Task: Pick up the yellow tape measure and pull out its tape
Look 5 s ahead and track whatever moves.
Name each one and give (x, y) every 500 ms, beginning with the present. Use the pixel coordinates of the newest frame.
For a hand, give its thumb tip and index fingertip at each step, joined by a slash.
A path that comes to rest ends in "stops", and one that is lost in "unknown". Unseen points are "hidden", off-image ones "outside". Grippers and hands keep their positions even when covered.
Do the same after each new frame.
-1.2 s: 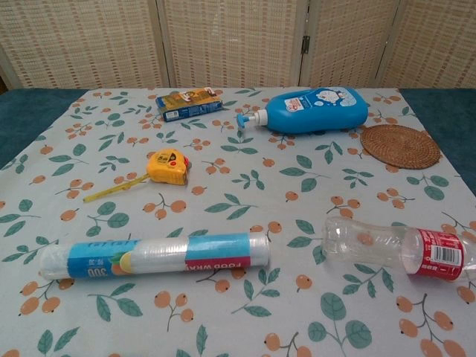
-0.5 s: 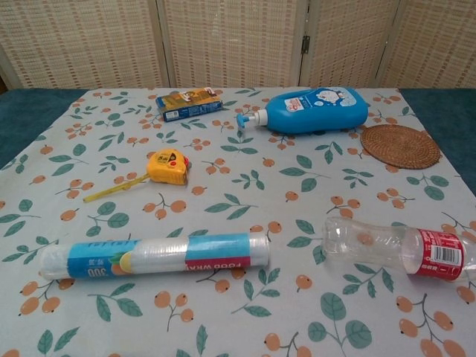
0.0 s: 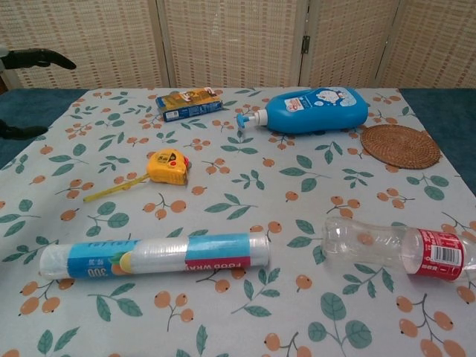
yellow tape measure: (167, 167) (167, 167) (167, 167) (168, 167) (171, 163) (186, 141) (224, 104) (247, 89) (245, 88) (248, 85) (251, 87)
left robot hand: (47, 129)/(75, 67) (137, 162)/(165, 112) (164, 178)/(186, 135) (161, 183)/(177, 147) (168, 178)/(179, 148) (185, 157)/(190, 124) (224, 121)/(222, 83) (248, 106)/(243, 66) (248, 105)/(241, 66) (252, 103)/(244, 63) (254, 105)/(247, 65)
right robot hand: outside outside outside outside outside outside outside (312, 79)/(290, 9) (291, 89)/(275, 16) (276, 89)/(265, 18) (268, 85)/(260, 13)

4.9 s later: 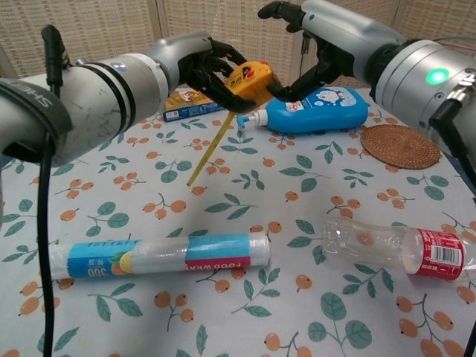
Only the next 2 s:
yellow tape measure: (251, 86) (247, 90) (243, 87) (242, 83) (229, 90)
left robot hand: (255, 104)/(248, 64) (250, 107)/(242, 69) (246, 104)/(238, 66) (245, 100)/(236, 63) (231, 108)/(224, 70)
right robot hand: (268, 87)/(259, 15) (272, 75)/(268, 6) (280, 67)/(276, 18) (283, 60)/(276, 53) (300, 44)/(293, 41)

